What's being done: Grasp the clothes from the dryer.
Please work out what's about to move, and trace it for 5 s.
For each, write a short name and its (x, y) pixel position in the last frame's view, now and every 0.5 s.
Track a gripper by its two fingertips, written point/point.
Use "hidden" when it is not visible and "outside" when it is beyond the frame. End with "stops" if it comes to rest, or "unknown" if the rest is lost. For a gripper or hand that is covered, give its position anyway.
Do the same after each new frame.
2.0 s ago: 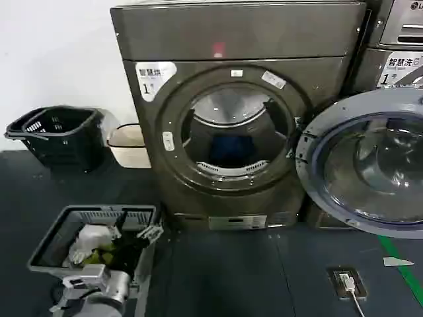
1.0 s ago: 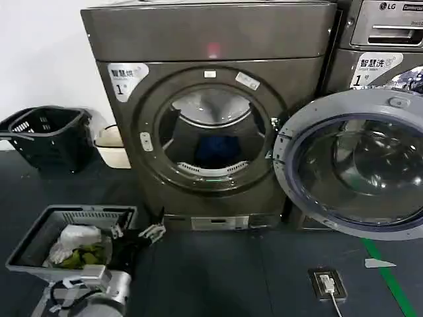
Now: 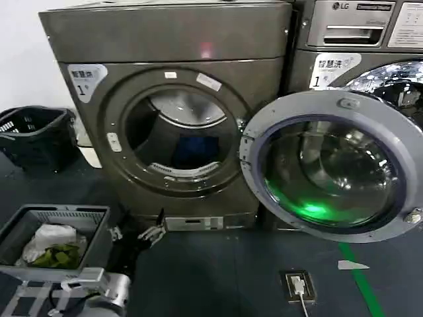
dark blue garment: (196, 152) (188, 153) (185, 156) (185, 160) (185, 167) (183, 175) (182, 183) (182, 192) (182, 198) (181, 203) (181, 203)
black two-finger gripper: (128, 210)/(163, 208) (127, 209)/(162, 207) (125, 208)/(160, 207) (123, 206)/(157, 206) (123, 206)/(158, 205) (124, 207)/(158, 206) (122, 208)/(157, 207) (122, 208)/(156, 207) (123, 201)/(156, 200) (126, 189)/(155, 188) (134, 184)/(159, 185)

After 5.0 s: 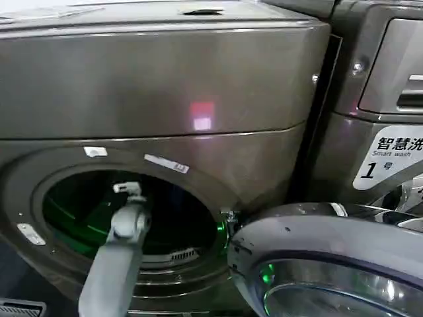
dark blue garment: (181, 203) (181, 203) (181, 203) (181, 203) (180, 203) (175, 207) (169, 213) (153, 226) stops
black two-finger gripper: (134, 184)/(159, 185) (137, 183)/(161, 186) (141, 195)/(167, 199) (148, 201)/(168, 206) (158, 204)/(166, 206) (158, 200)/(163, 201) (155, 195)/(159, 196) (144, 195)/(149, 196) stops

